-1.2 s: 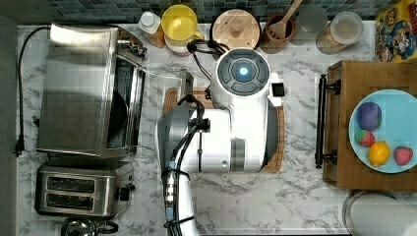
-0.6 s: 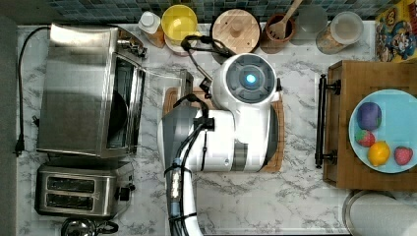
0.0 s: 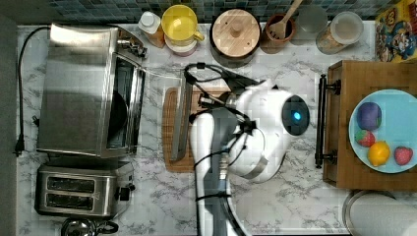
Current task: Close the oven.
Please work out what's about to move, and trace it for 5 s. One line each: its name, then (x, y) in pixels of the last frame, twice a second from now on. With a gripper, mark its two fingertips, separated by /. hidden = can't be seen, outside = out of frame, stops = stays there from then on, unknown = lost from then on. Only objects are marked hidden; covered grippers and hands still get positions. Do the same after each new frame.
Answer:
glass toaster oven door: (162, 113) (162, 113) (162, 113) (162, 113) (162, 113) (161, 113) (161, 113) (161, 113) (156, 112) (144, 110) (133, 108)
gripper: (212, 104)/(207, 102) (215, 112)/(210, 111) (210, 115)/(206, 114) (207, 118)/(204, 117) (201, 124)/(198, 123) (189, 126)/(185, 126) (188, 126)/(185, 125) (188, 125)/(185, 124) (184, 124)/(180, 123) (178, 121)/(173, 120) (153, 116)/(148, 116)

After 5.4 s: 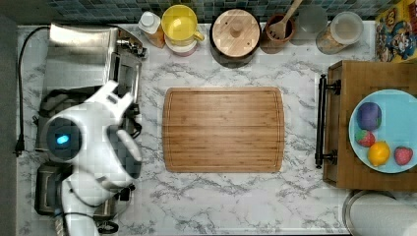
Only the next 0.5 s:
gripper: (127, 107)/(121, 108) (110, 110)/(104, 111)

